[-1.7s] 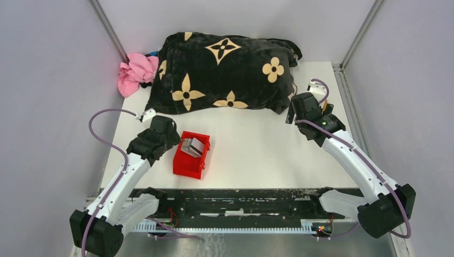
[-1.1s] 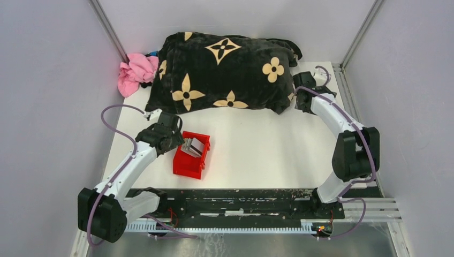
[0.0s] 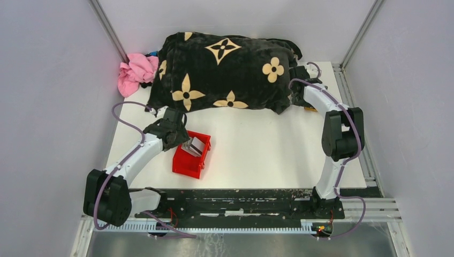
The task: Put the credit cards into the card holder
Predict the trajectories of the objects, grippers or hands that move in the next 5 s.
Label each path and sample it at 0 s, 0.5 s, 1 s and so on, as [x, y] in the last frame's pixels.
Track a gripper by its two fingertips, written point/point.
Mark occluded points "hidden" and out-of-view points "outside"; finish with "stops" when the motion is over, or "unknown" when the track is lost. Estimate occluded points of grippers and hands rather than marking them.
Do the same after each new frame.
red plastic bin: [192, 154] [196, 149] [200, 143] [211, 134] [217, 131] [224, 127] stops
orange card holder: [316, 104] [316, 104] [316, 104] [316, 104] [316, 104] [316, 104] [316, 105] [319, 106] [319, 111] [316, 117] [316, 119]
silver-white credit card: [196, 146] [197, 140] [198, 135] [207, 126] [214, 123] [221, 119] [221, 119] [221, 119] [221, 119] [221, 119] hidden
robot's left gripper: [171, 145]/[184, 139] [178, 140]/[181, 139] [180, 138]/[182, 138] [193, 128]/[194, 127] [206, 121]/[207, 120] [203, 117]/[212, 110] [204, 113]/[214, 106] [202, 113]/[212, 107] [198, 113]/[208, 106] [198, 114]/[207, 107] [207, 120]/[217, 114]
robot's right gripper: [302, 104]/[320, 108] [302, 105]/[320, 108] [302, 105]/[320, 108] [302, 105]/[320, 108] [305, 105]/[323, 108] [306, 100]/[324, 103] [307, 101]/[324, 104] [310, 105]/[316, 106] [312, 113]/[312, 113] [288, 125]/[288, 125] [295, 117]/[299, 117]

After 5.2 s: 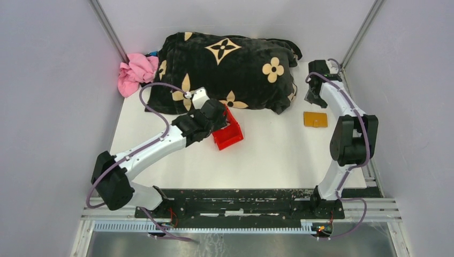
orange card holder: [316, 119] [316, 119] [311, 121] [299, 126] [287, 130] [275, 139] [266, 153] [257, 167] stops
robot's left gripper: [213, 123]/[223, 119] [222, 121]/[232, 118] [224, 122]/[235, 120] [227, 125]/[237, 123] [234, 137]/[245, 137] [234, 148]/[245, 148] [232, 153]/[243, 153] [234, 159]/[244, 159] [232, 162]/[242, 163] [234, 164]/[244, 165] [233, 166]/[242, 167]
robot's right gripper: [313, 103]/[322, 106] [321, 109]/[330, 115] [321, 110]/[330, 116] [311, 113]/[320, 119] [291, 120]/[301, 125] [270, 129]/[280, 131] [253, 145]/[263, 144] [251, 157]/[261, 154] [257, 141]/[267, 140] [275, 169]/[275, 169] [268, 173]/[268, 173]

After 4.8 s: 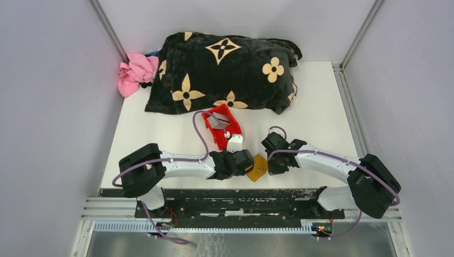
orange card holder: [257, 168] [252, 164] [247, 161] stops
robot's left gripper: [233, 166]/[242, 167] [231, 168]/[240, 168] [229, 167]/[237, 168] [225, 160]/[233, 159] [216, 158]/[235, 156] [218, 162]/[234, 161] [221, 164]/[232, 162] [224, 165]/[234, 163] [230, 164]/[238, 163] [235, 163]/[241, 162] [238, 163]/[242, 162]
robot's right gripper: [271, 173]/[271, 173] [263, 168]/[263, 168] [257, 158]/[257, 158] [256, 144]/[273, 140] [250, 132]/[269, 128] [246, 154]/[260, 147] [241, 155]/[256, 148] [243, 156]/[257, 150] [245, 157]/[256, 152] [246, 157]/[251, 155] [250, 157]/[252, 156]

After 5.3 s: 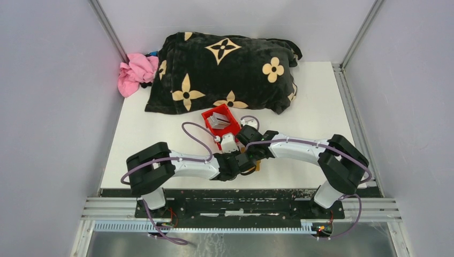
orange card holder: [250, 158] [250, 158] [247, 160] [243, 161] stops
robot's left gripper: [239, 162]/[242, 162] [239, 163]/[241, 162] [234, 167]/[236, 166] [220, 167]/[225, 165] [208, 161]/[213, 157] [199, 160]/[203, 156] [193, 148]/[204, 138] [197, 145]/[208, 137] [199, 146]/[208, 138] stops
robot's right gripper: [254, 157]/[255, 156] [265, 156]/[265, 156] [266, 160]/[266, 160] [261, 155]/[264, 155] [256, 148]/[258, 147] [242, 122]/[248, 120] [220, 118]/[225, 115] [212, 115]/[219, 112] [213, 120]/[220, 116] [211, 120]/[218, 118] [210, 122]/[216, 120]

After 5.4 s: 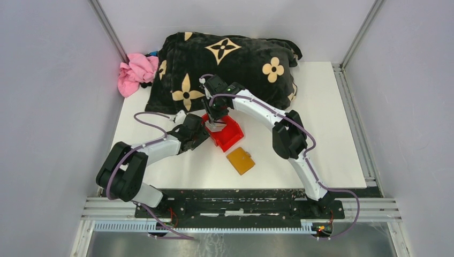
red plastic bin: [223, 129] [224, 127] [224, 125] [224, 124] [225, 123] [225, 123] [225, 123] [226, 121] [226, 121] [228, 120] [229, 117]
silver-white credit card: [218, 123] [219, 121] [220, 118] [221, 117] [221, 117] [222, 116] [222, 116] [222, 115] [222, 114] [227, 112] [237, 109]
robot's left gripper: [199, 141]/[208, 134] [197, 137]/[206, 130] [198, 133]/[207, 126] [198, 126]/[208, 120] [197, 128]/[208, 121] [198, 130]/[208, 123] [199, 132]/[209, 126] [199, 130]/[209, 125] [200, 130]/[210, 124] [203, 123]/[213, 118] [198, 121]/[209, 115]
robot's right gripper: [210, 121]/[215, 119] [210, 120]/[215, 118] [216, 113]/[218, 113] [226, 110]/[226, 110] [221, 112]/[226, 108] [218, 117]/[225, 114] [216, 116]/[221, 114] [213, 113]/[216, 112] [217, 111]/[217, 110] [229, 105]/[229, 105] [238, 101]/[238, 101]

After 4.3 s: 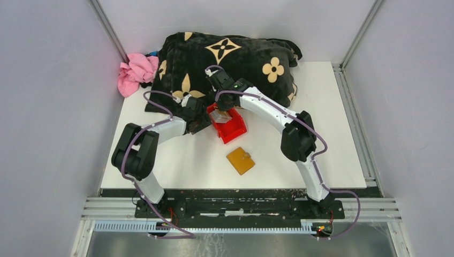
silver-white credit card: [223, 114] [233, 111] [243, 120] [244, 138] [240, 148] [239, 152] [238, 152] [237, 149] [236, 149] [237, 147] [237, 143]
robot's left gripper: [201, 128]/[211, 123] [203, 119]/[213, 113] [203, 119]/[214, 114] [225, 136]/[235, 136] [229, 141]/[236, 142] [227, 141]/[235, 142] [228, 141]/[236, 142] [231, 146]/[237, 146] [235, 148]/[236, 148] [235, 146]/[235, 146] [235, 142]/[235, 142]
robot's right gripper: [223, 108]/[223, 108] [234, 103]/[234, 103] [248, 105]/[248, 105] [248, 139]/[248, 139] [245, 140]/[245, 140] [246, 145]/[246, 145] [245, 144]/[245, 144] [243, 141]/[243, 141] [242, 141]/[242, 141] [245, 140]/[248, 142] [245, 138]/[250, 140]

